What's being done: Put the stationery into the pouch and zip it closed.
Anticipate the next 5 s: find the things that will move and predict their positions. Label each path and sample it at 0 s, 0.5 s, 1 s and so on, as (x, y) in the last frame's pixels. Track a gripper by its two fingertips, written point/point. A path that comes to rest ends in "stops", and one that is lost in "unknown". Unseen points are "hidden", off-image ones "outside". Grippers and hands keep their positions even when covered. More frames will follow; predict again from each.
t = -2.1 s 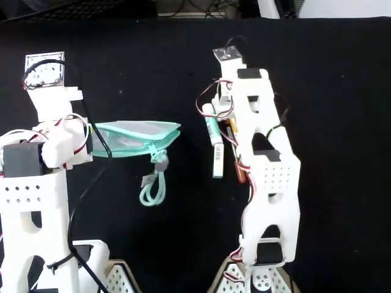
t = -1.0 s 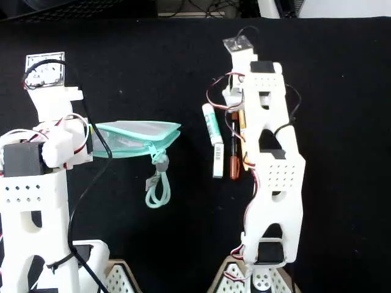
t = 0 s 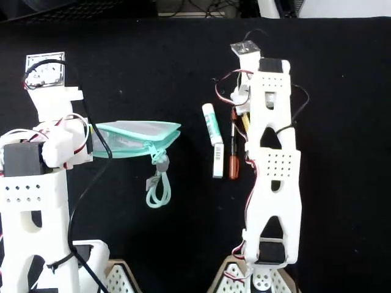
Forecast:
yellow pen: (250, 134) (273, 119) (270, 105) (241, 100) (171, 104) (134, 132) (115, 146) (95, 134) (111, 146) (121, 152) (122, 148)
right gripper: (242, 114)/(249, 111) (265, 95)/(273, 93) (264, 75)/(272, 74) (230, 67)/(240, 63) (157, 100)/(171, 87) (114, 123)/(124, 109) (95, 140)/(106, 123) (68, 128)/(77, 113) (95, 149)/(103, 134) (128, 155)/(138, 143) (172, 140)/(187, 131)

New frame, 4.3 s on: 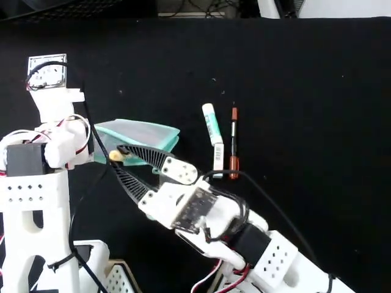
yellow pen: (120, 154) (122, 150) (123, 146) (125, 143) (125, 143) (125, 143) (125, 143) (125, 143) hidden hidden hidden
red-capped marker: (234, 143) (234, 143) (234, 143) (234, 143) (235, 144) (236, 145) (240, 107) (208, 114) (156, 127) (127, 138) (130, 144)
right gripper: (111, 161)/(118, 147) (154, 146)/(167, 136) (198, 131)/(216, 124) (226, 120)/(245, 117) (230, 118)/(244, 116) (228, 115)/(235, 113) (235, 76)/(243, 74) (191, 72)/(206, 62) (144, 113)/(155, 101) (117, 139)/(126, 127) (122, 151)/(134, 130)

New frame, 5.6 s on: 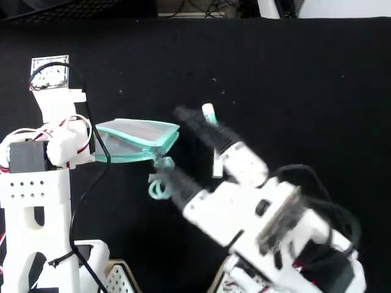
green and white glue stick: (213, 125) (213, 125) (213, 125) (216, 125) (220, 125) (235, 125) hidden hidden (246, 162) (248, 160) hidden
right gripper: (153, 152)/(175, 110) (210, 121)/(238, 113) (202, 121)/(221, 116) (206, 119)/(222, 114) (211, 117)/(224, 113) (217, 113)/(237, 102) (234, 137)/(250, 131) (237, 147)/(250, 143) (235, 151)/(247, 147) (237, 149)/(249, 145) (236, 134)/(251, 129)

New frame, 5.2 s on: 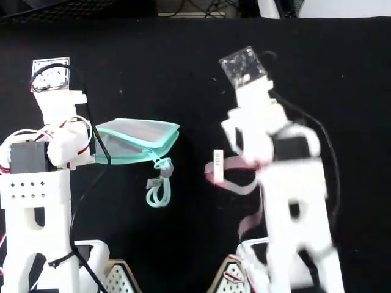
green and white glue stick: hidden (164, 139) (115, 150) (123, 132) (116, 144) (123, 148) stops
white eraser with barcode: (218, 167) hidden (218, 167) (218, 167) (218, 167) (218, 167) (218, 167) (213, 170) (206, 173) stops
right gripper: (235, 125)/(252, 119) (145, 142)/(159, 118) (97, 151)/(111, 131) (106, 131)/(118, 115) (116, 145)/(139, 114) (195, 108)/(232, 97) (211, 144)/(233, 139) (218, 150)/(233, 146) (227, 143)/(240, 140) (220, 157)/(234, 151) (210, 170)/(225, 164)

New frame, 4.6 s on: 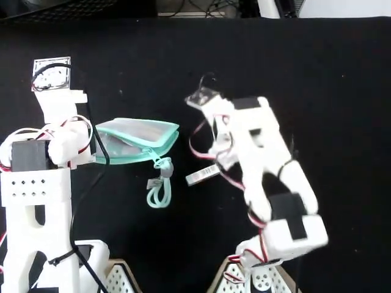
white eraser with barcode: (203, 175) (203, 175) (200, 169) (199, 167) (199, 165) (198, 163) (213, 162) (232, 163) (260, 169) stops
right gripper: (217, 162)/(231, 156) (208, 172)/(224, 166) (200, 167)/(212, 159) (198, 163)/(210, 157) (196, 159)/(209, 155) (194, 154)/(207, 153) (206, 152)/(219, 150) (222, 152)/(235, 148) (249, 158)/(263, 153) stops

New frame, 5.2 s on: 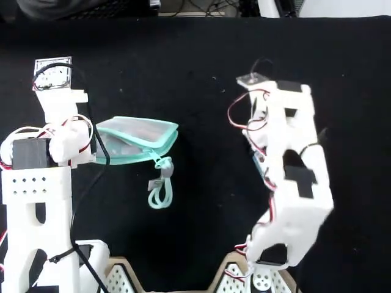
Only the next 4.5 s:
teal mesh zipper pouch: (133, 140) (133, 140) (133, 140) (133, 140) (133, 140) (133, 138) (130, 133) (131, 136) (129, 139) (123, 138)
white eraser with barcode: (261, 166) (247, 136) (181, 125) (149, 137) (123, 153) (126, 147) (116, 138) (113, 139) (107, 139) (101, 137)
left gripper: (89, 140)/(93, 136) (89, 140)/(93, 136) (89, 140)/(93, 136) (89, 140)/(93, 136) (89, 140)/(93, 136) (89, 140)/(93, 136) (87, 138)/(90, 135) (88, 140)/(92, 136) (85, 139)/(89, 135) (79, 135)/(82, 131)
right gripper: (251, 156)/(263, 151) (238, 133)/(254, 125) (168, 126)/(183, 109) (136, 140)/(150, 122) (111, 157)/(123, 139) (116, 151)/(127, 134) (108, 142)/(118, 126) (130, 141)/(148, 116) (148, 146)/(172, 115) (148, 153)/(170, 123)

